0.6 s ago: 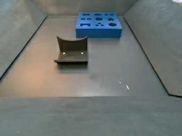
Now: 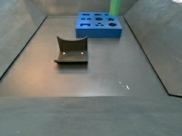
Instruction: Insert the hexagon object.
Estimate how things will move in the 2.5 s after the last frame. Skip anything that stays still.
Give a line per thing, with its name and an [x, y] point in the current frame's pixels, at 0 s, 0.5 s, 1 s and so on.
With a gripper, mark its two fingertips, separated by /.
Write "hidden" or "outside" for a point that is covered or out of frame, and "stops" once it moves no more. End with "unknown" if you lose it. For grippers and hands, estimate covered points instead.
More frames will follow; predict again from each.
green hexagonal peg: [115, 3] [115, 7] [115, 11] [114, 14] [115, 20] [115, 23]
robot gripper: outside outside outside [109, 11]/[119, 11] [111, 16]/[120, 17] [111, 20]/[121, 20]

